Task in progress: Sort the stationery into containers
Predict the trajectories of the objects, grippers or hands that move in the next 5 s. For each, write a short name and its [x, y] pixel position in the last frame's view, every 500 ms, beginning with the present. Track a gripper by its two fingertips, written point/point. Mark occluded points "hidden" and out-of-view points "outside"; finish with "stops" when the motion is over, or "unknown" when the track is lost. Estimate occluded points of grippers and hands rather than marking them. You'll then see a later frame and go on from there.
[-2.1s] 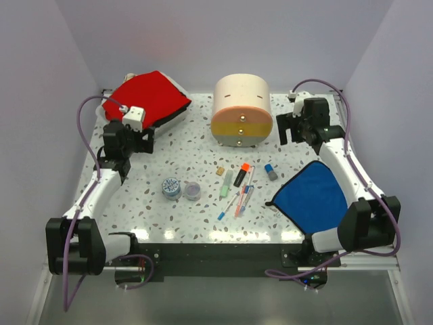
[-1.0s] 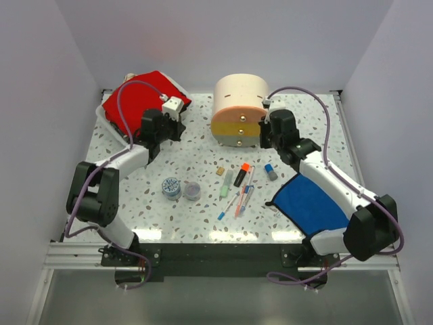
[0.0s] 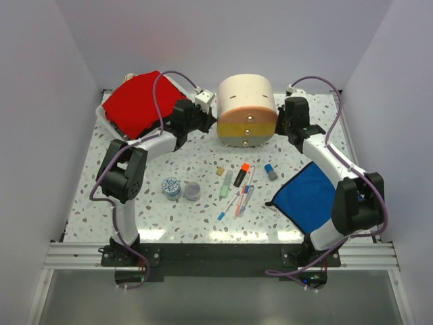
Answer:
grey-green drawer with brass knob: [246, 141] [255, 140] [259, 137] [259, 137] [259, 137] [259, 137] [259, 137] [258, 136] stops
robot's left gripper: [217, 120]/[217, 120] [224, 124]/[224, 124] [225, 128]/[225, 128] [199, 133]/[213, 141] [192, 140]/[207, 147] [190, 139]/[205, 146] [186, 139]/[201, 144] [185, 137]/[200, 142] [183, 137]/[198, 141] [183, 135]/[198, 140] [182, 134]/[197, 138]
robot's right gripper: [279, 126]/[279, 126] [277, 126]/[277, 126] [281, 120]/[282, 120] [267, 155]/[283, 147] [263, 146]/[274, 140] [256, 145]/[266, 138] [256, 143]/[265, 137] [258, 137]/[266, 133] [256, 137]/[265, 133] [257, 140]/[266, 133] [257, 144]/[265, 137]

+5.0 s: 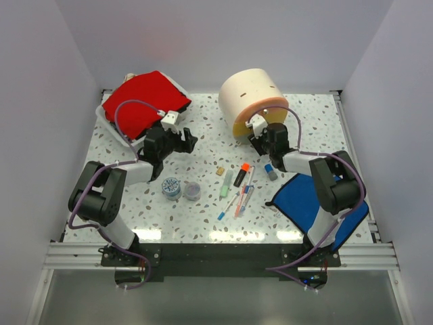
robot's right gripper: [257, 144]/[265, 137] [256, 139]/[265, 135] [259, 137]/[263, 135] [262, 140]/[274, 134] [259, 141]/[269, 135] [256, 134]/[265, 129] [257, 132]/[265, 128] [257, 131]/[267, 125] [258, 131]/[269, 125] [259, 130]/[268, 125] [258, 136]/[268, 131]

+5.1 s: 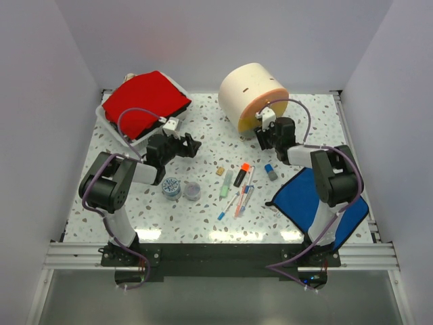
robot's right gripper: [259, 139]/[268, 133] [259, 138]/[270, 132] [259, 136]/[270, 131] [259, 129]/[269, 124] [258, 129]/[268, 124] [259, 128]/[266, 124] [262, 130]/[265, 128] [259, 135]/[270, 129] [259, 131]/[267, 127] [263, 132]/[265, 131] [261, 130]/[269, 126]

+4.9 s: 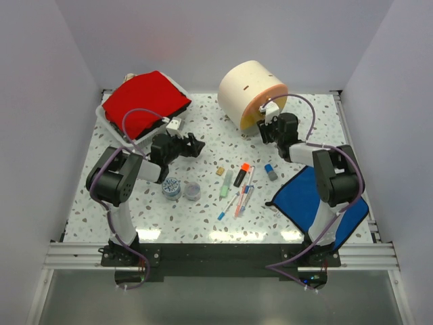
robot's left gripper: [191, 139]/[204, 142] [191, 139]/[204, 143] [192, 139]/[205, 143] [193, 139]/[206, 143] [192, 140]/[205, 143] [192, 140]/[205, 143] [196, 143]/[209, 147] [196, 141]/[210, 146] [193, 142]/[207, 146] [193, 141]/[207, 146] [196, 146]/[210, 151]
robot's right gripper: [261, 131]/[269, 126] [262, 126]/[265, 124] [263, 133]/[269, 130] [262, 125]/[267, 122] [261, 123]/[265, 121] [262, 126]/[266, 124] [268, 133]/[268, 133] [263, 133]/[269, 129] [262, 128]/[266, 125] [262, 129]/[266, 127] [266, 139]/[270, 136]

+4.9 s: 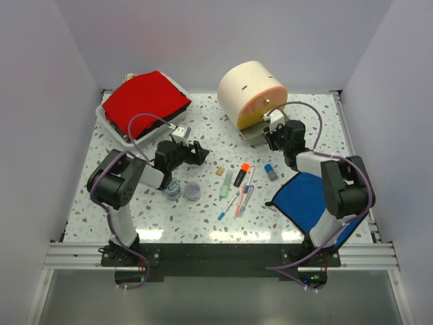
robot's left gripper: [195, 145]/[209, 150] [199, 147]/[213, 153] [198, 145]/[213, 153] [188, 119]/[206, 129] [171, 131]/[190, 143] [156, 132]/[177, 143] [142, 130]/[164, 138] [136, 131]/[159, 137] [137, 131]/[159, 137] [133, 131]/[156, 137] [136, 128]/[158, 133]
robot's right gripper: [265, 137]/[269, 135] [269, 145]/[272, 142] [268, 151]/[278, 143] [275, 146]/[288, 137] [266, 173]/[269, 160] [238, 180]/[234, 166] [241, 177]/[234, 166] [242, 179]/[235, 171] [243, 180]/[237, 173] [240, 178]/[238, 176] [240, 149]/[238, 144]

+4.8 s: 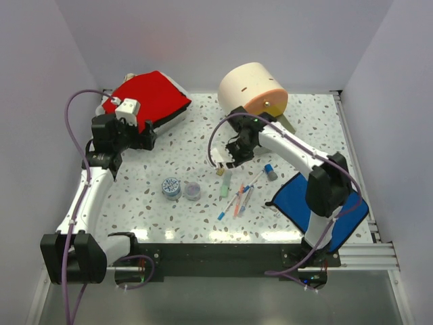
robot's left gripper: [134, 129]/[156, 135] [136, 128]/[158, 133] [137, 128]/[158, 133] [137, 126]/[159, 130] [127, 128]/[151, 133] [119, 135]/[143, 138] [115, 139]/[139, 140] [114, 139]/[138, 139] [119, 136]/[141, 136] [118, 132]/[141, 132] [119, 129]/[141, 129]
robot's right gripper: [238, 163]/[236, 160] [251, 143]/[249, 139] [259, 135]/[258, 128] [262, 131]/[260, 120] [229, 163]/[224, 153] [232, 186]/[223, 179] [231, 191]/[222, 187] [226, 182]/[223, 180] [248, 141]/[246, 137] [255, 138]/[253, 132] [261, 135]/[259, 128]

